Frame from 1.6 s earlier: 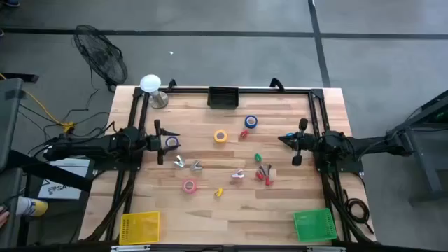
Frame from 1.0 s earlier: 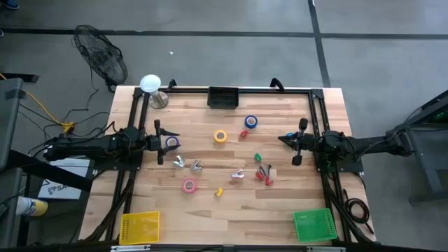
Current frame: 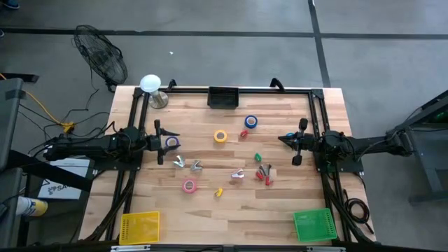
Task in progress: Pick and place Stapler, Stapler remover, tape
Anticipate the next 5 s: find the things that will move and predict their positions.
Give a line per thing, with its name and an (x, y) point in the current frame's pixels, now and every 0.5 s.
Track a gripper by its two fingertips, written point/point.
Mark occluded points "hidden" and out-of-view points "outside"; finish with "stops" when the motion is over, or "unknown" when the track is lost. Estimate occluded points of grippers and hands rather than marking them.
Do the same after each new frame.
robot's right gripper: (277, 137)/(277, 137) (277, 137)/(277, 137) (277, 137)/(277, 137) (277, 137)/(277, 137) (280, 128)/(280, 128) (281, 121)/(281, 121) (270, 122)/(270, 122) (260, 123)/(260, 123) (273, 121)/(273, 121) (273, 136)/(273, 136) (283, 136)/(285, 134)

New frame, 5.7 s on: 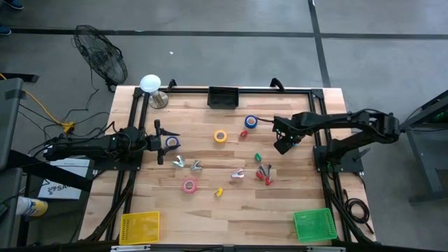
robot's right gripper: (288, 142)/(293, 138) (286, 144)/(290, 140) (288, 146)/(290, 144) (293, 150)/(294, 149) (301, 177)/(302, 176) (307, 202)/(308, 201) (314, 215)/(315, 214) (317, 227)/(318, 226) (318, 226)/(319, 225) stops

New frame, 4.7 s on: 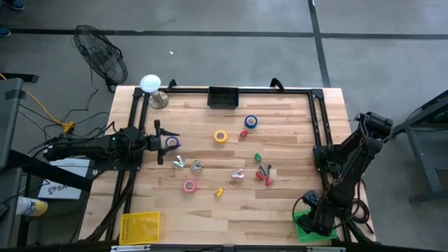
robot's right gripper: (318, 225)/(320, 224) (318, 224)/(320, 222) (319, 226)/(322, 224) (320, 230)/(327, 225) (306, 217)/(312, 211) (281, 179)/(287, 174) (272, 162)/(278, 157) (259, 158)/(265, 153) (256, 157)/(262, 152) (255, 159)/(261, 154) (259, 161)/(264, 156)

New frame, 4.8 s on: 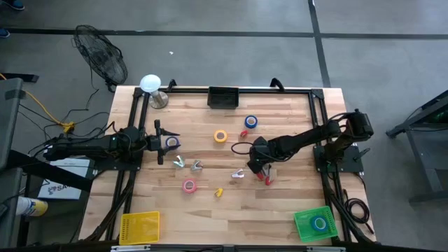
robot's right gripper: (257, 160)/(263, 155) (260, 160)/(263, 156) (253, 150)/(255, 148) (239, 115)/(241, 113) (229, 100)/(230, 97) (232, 97)/(233, 95) (231, 99)/(233, 94) (238, 110)/(241, 104) (248, 128)/(247, 122) (246, 135)/(242, 130) (246, 134)/(243, 129)

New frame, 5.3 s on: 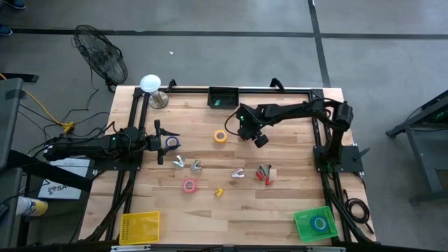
robot's right gripper: (246, 135)/(243, 130) (247, 135)/(244, 130) (246, 135)/(244, 131) (242, 126)/(241, 124) (235, 107)/(235, 104) (232, 98)/(232, 95) (230, 95)/(229, 93) (231, 96)/(230, 92) (234, 93)/(233, 88) (240, 109)/(239, 104) (242, 131)/(241, 126)

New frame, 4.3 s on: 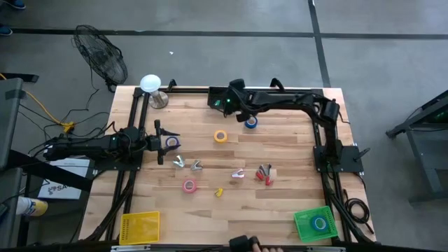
robot's right gripper: (236, 100)/(235, 95) (243, 123)/(242, 118) (246, 140)/(246, 135) (256, 141)/(259, 135) (255, 129)/(256, 120) (253, 129)/(252, 121) (252, 132)/(252, 127) (259, 132)/(259, 131) (280, 160)/(280, 159) (298, 202)/(299, 201) (300, 228)/(301, 227)

